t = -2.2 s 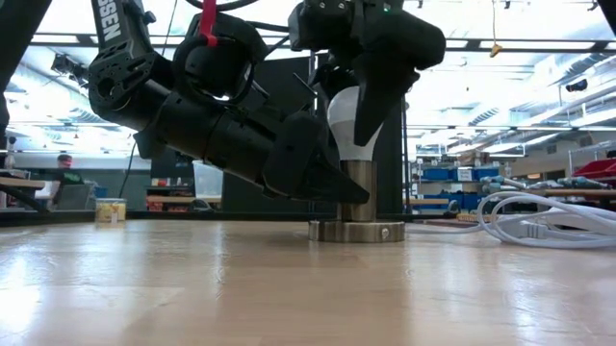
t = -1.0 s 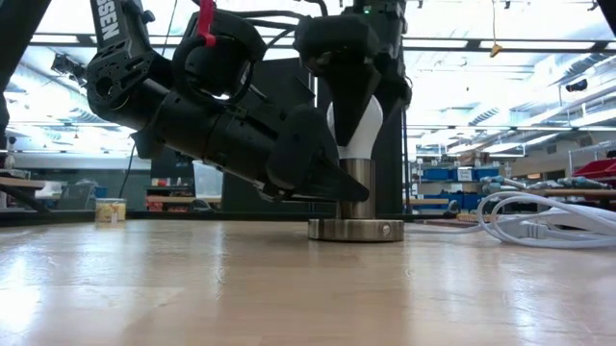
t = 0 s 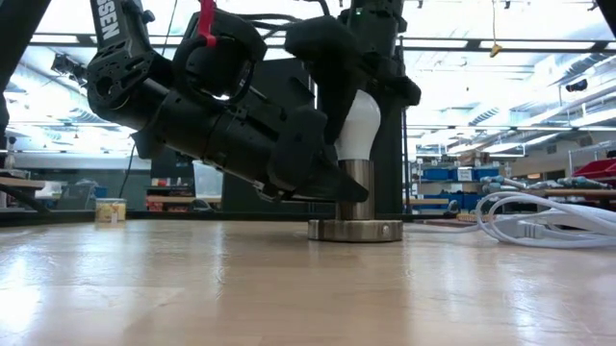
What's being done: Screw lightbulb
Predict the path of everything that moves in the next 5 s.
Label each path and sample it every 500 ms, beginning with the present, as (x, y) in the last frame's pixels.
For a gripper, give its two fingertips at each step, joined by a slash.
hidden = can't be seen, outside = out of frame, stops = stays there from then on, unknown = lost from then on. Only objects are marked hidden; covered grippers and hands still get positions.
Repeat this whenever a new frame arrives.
coiled white power cord: (550, 221) (550, 221) (550, 221) (550, 221) (550, 221) (550, 221) (551, 221) (551, 221) (551, 221) (551, 221) (562, 222)
robot's right gripper: (331, 143)/(361, 153) (363, 146)/(339, 150) (380, 151)/(324, 146) (378, 148)/(327, 144) (360, 142)/(323, 144) (344, 138)/(337, 148) (333, 139)/(353, 152) (330, 137)/(356, 155) (332, 107)/(347, 129) (414, 97)/(399, 108) (433, 141)/(388, 134)

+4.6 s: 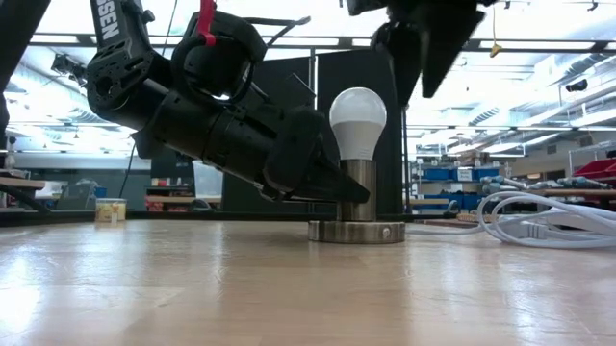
white light bulb: (358, 123) (364, 117) (365, 113) (365, 112) (363, 110) (360, 109) (356, 109) (364, 112) (371, 115) stops
brushed metal lamp base: (357, 208) (363, 208) (364, 207) (365, 205) (367, 205) (368, 204) (371, 202) (373, 204) stops
coiled white power cord: (551, 221) (565, 222) (568, 222) (569, 222) (572, 222) (573, 222) (577, 222) (580, 222) stops
robot's left gripper: (355, 206)/(367, 204) (363, 206)/(371, 207) (365, 202)/(373, 203) (366, 200)/(374, 201) (368, 196)/(375, 196) (368, 195)/(375, 196) (368, 194)/(376, 194) (366, 194)/(376, 193) (366, 192)/(377, 190) (366, 189)/(381, 185) (365, 189)/(380, 185)
robot's right gripper: (430, 96)/(403, 105) (417, 145)/(372, 136) (392, 134)/(337, 123) (391, 127)/(328, 117) (378, 135)/(325, 130) (371, 134)/(329, 131) (361, 130)/(331, 135) (357, 130)/(346, 143) (363, 115)/(341, 133) (431, 68)/(407, 90) (415, 59)/(410, 81)

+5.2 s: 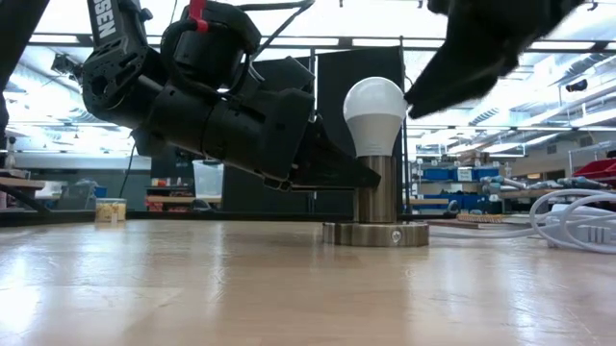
white light bulb: (374, 116) (375, 117) (375, 117) (375, 117) (374, 116) (373, 116) (371, 108) (371, 99) (375, 89) (387, 69) (387, 64)
brushed metal lamp base: (375, 208) (376, 208) (376, 208) (376, 208) (376, 208) (376, 204) (379, 193) (383, 180) (391, 174) (393, 161) (395, 158)
robot's left gripper: (365, 189)/(380, 185) (365, 189)/(379, 188) (385, 182)/(399, 180) (387, 188)/(397, 187) (387, 187)/(397, 186) (386, 187)/(397, 185) (385, 167)/(398, 162) (388, 161)/(401, 156) (396, 152)/(407, 144) (410, 138)/(410, 127) (411, 134)/(403, 119)
robot's right gripper: (409, 101)/(411, 116) (409, 124)/(411, 142) (396, 146)/(397, 158) (377, 128)/(382, 143) (361, 120)/(363, 135) (350, 116)/(351, 132) (346, 120)/(347, 132) (333, 97)/(334, 110) (335, 93)/(332, 107) (358, 63)/(335, 90) (349, 64)/(322, 96)

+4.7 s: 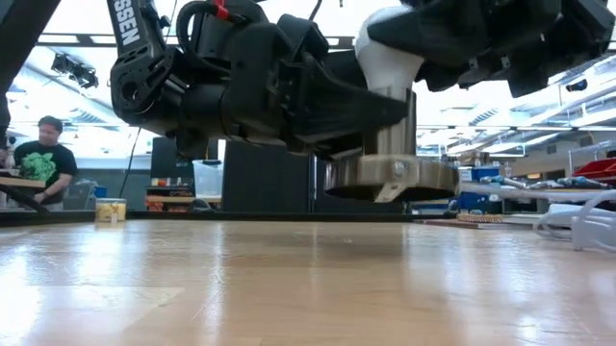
white light bulb: (393, 59) (382, 68) (377, 101) (369, 121) (366, 123) (364, 124) (367, 122) (373, 119) stops
brushed metal lamp base: (392, 153) (397, 161) (385, 195) (369, 205) (367, 205) (366, 205) (367, 206) (370, 206) (370, 206) (373, 206) (375, 207)
coiled white power cord: (587, 219) (589, 219) (588, 221) (563, 221) (556, 221) (555, 221) (557, 221) (561, 222) stops
robot's left gripper: (412, 126)/(407, 112) (410, 145)/(404, 130) (400, 175)/(405, 168) (373, 185)/(388, 185) (372, 184)/(387, 185) (373, 185)/(387, 185) (375, 186)/(389, 186) (379, 184)/(392, 184) (381, 182)/(394, 184) (368, 179)/(381, 180) (378, 174)/(391, 172)
robot's right gripper: (364, 40)/(334, 73) (358, 84)/(329, 109) (394, 70)/(376, 101) (382, 78)/(402, 110) (368, 115)/(399, 132) (341, 132)/(382, 140) (349, 121)/(383, 129) (358, 132)/(393, 141) (350, 136)/(383, 144) (345, 133)/(377, 144) (359, 134)/(395, 147)

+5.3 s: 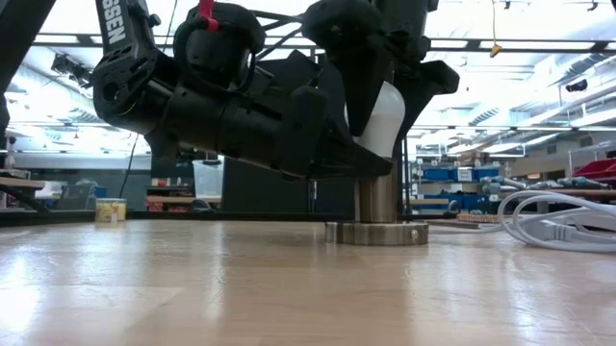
robot's right gripper: (359, 135)/(391, 146) (366, 135)/(382, 146) (395, 138)/(360, 143) (401, 138)/(354, 138) (376, 90)/(368, 113) (352, 124)/(396, 136) (353, 144)/(393, 149) (373, 142)/(378, 149) (403, 143)/(353, 147) (380, 121)/(355, 134) (350, 126)/(384, 136)

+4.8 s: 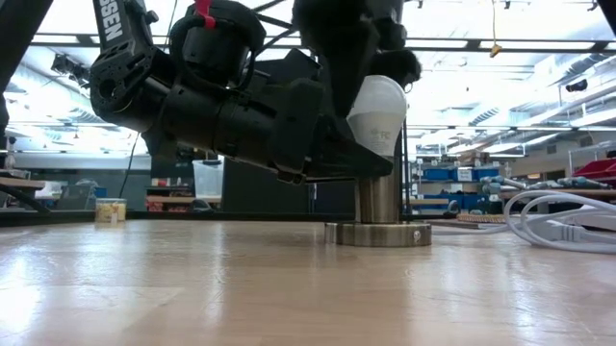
robot's right gripper: (344, 116)/(372, 132) (350, 133)/(388, 141) (352, 134)/(395, 141) (359, 135)/(392, 141) (396, 132)/(372, 140) (410, 137)/(354, 136) (374, 125)/(346, 133) (344, 114)/(378, 137) (378, 23)/(409, 65) (423, 24)/(462, 53) (387, 114)/(426, 133)

